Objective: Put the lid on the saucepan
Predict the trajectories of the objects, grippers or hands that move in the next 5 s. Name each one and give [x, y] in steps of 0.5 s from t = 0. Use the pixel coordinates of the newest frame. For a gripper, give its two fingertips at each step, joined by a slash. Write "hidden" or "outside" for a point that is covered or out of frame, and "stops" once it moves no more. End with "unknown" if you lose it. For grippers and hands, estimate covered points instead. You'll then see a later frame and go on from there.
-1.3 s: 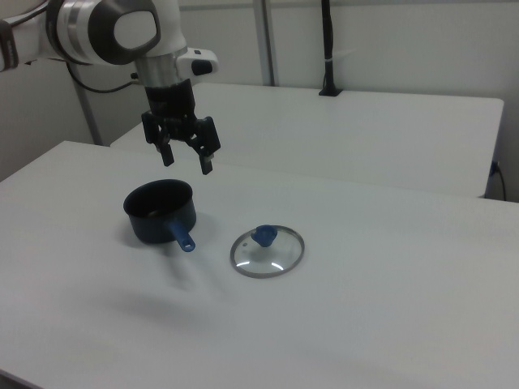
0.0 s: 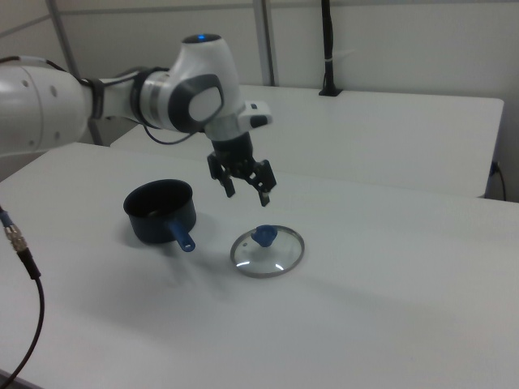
glass lid with blue knob: [267, 250] [267, 250] [267, 250] [267, 248] [268, 231] [263, 215] [212, 203] [165, 192] [160, 195] stops
gripper: [263, 203]/[232, 196] [281, 225]/[250, 219] [279, 236]/[252, 231] [276, 238]/[256, 235] [282, 222]/[261, 219] [275, 202]/[254, 199] [208, 175]/[189, 174] [171, 178]/[152, 178] [164, 183]/[146, 183] [164, 185]/[143, 184] [170, 154]/[143, 151]

